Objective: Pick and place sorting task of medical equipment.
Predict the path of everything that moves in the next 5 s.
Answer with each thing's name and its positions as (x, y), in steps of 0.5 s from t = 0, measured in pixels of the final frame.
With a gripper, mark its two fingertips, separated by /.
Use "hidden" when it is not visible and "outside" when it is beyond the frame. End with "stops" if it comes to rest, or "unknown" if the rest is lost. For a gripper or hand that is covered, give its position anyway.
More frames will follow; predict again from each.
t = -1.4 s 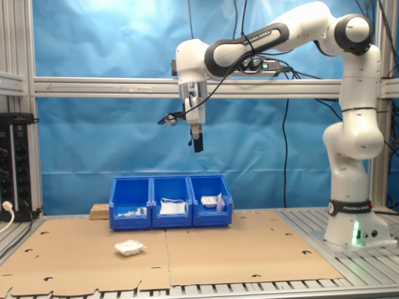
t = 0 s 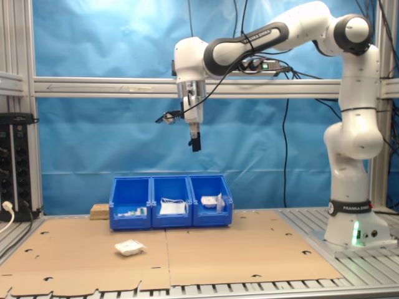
robot gripper: (195, 151)/(198, 149) (179, 167)/(181, 164) (163, 182)/(165, 179) (150, 201)/(151, 197) (142, 218)/(143, 213) (136, 227)/(136, 221) (137, 234)/(135, 228) (136, 239)/(129, 233) (133, 237)/(125, 231) (134, 237)/(124, 231) (135, 240)/(124, 234)

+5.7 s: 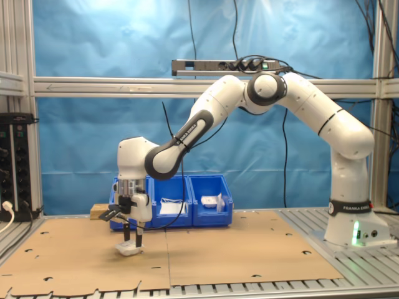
white wrapped gauze packet: (130, 248) (130, 248) (130, 248) (130, 248) (130, 248) (130, 248) (131, 243) (131, 242) (131, 219) (146, 176) (181, 166)
robot gripper: (138, 247)/(127, 240) (139, 252)/(128, 244) (139, 253)/(127, 246) (138, 254)/(126, 246) (138, 254)/(126, 246) (138, 254)/(126, 246) (134, 252)/(130, 249) (133, 250)/(130, 248) (134, 229)/(131, 227) (149, 185)/(146, 183) (183, 174)/(182, 172)

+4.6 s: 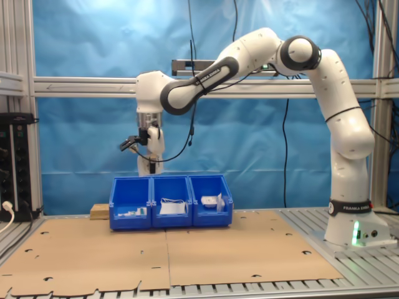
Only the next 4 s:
white wrapped gauze packet: (150, 165) (192, 166) (207, 171) (210, 175) (205, 177) (203, 177) (209, 199) (213, 209) (213, 209)
robot gripper: (153, 173)/(150, 172) (194, 174)/(193, 172) (209, 178)/(209, 176) (211, 183)/(211, 180) (206, 185)/(206, 182) (203, 184)/(204, 182) (201, 184)/(204, 181) (199, 183)/(203, 179) (181, 165)/(183, 162)

